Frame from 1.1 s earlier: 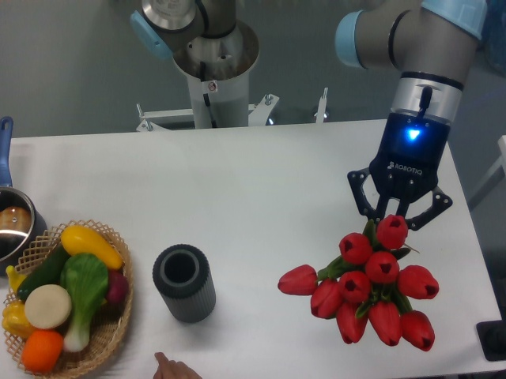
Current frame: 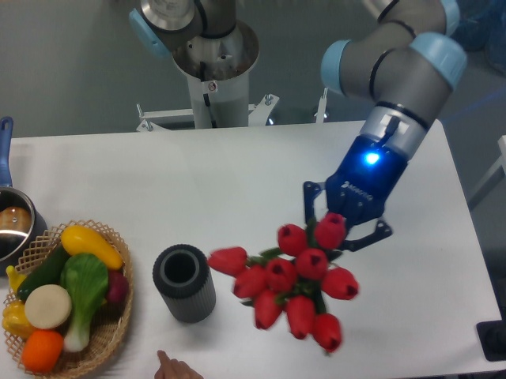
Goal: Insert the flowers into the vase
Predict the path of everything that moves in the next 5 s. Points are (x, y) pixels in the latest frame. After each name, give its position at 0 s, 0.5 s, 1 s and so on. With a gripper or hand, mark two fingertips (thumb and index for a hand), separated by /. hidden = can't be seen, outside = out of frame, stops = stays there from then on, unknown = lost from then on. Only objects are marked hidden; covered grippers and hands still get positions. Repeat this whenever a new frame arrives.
red tulip bouquet: (293, 278) (229, 254) (180, 212) (148, 205) (132, 203) (129, 207) (133, 219) (139, 233) (146, 244) (150, 248) (152, 249)
human hand: (155, 377)/(160, 351) (159, 375)/(163, 354) (165, 377)/(167, 357) (172, 377)/(176, 366) (172, 377)/(176, 366) outside outside outside outside outside outside
gripper: (320, 271)/(307, 262) (268, 260)/(257, 251) (209, 242)/(201, 232) (175, 240)/(169, 230) (160, 234)/(154, 225) (160, 236)/(155, 226) (159, 244)/(153, 235) (165, 256)/(160, 246) (170, 265)/(164, 255) (173, 268)/(168, 259) (174, 270)/(169, 261)

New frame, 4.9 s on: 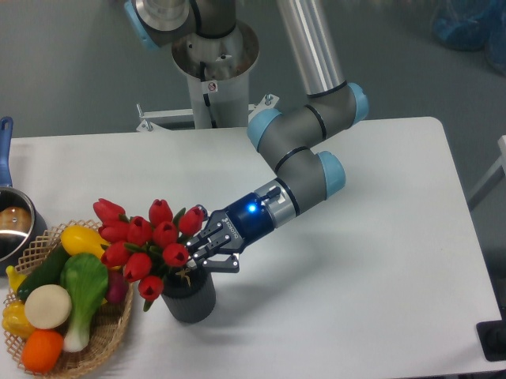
red tulip bouquet: (152, 249) (152, 249) (152, 249) (149, 257) (149, 261) (153, 256) stops
gripper: (174, 269)/(169, 260) (175, 270)/(169, 261) (175, 270)/(169, 260) (176, 271)/(168, 258) (179, 275)/(167, 254) (195, 280)/(172, 244) (223, 281)/(193, 240) (317, 281)/(274, 245) (376, 266)/(323, 236) (390, 242)/(335, 218) (410, 176)/(356, 164)

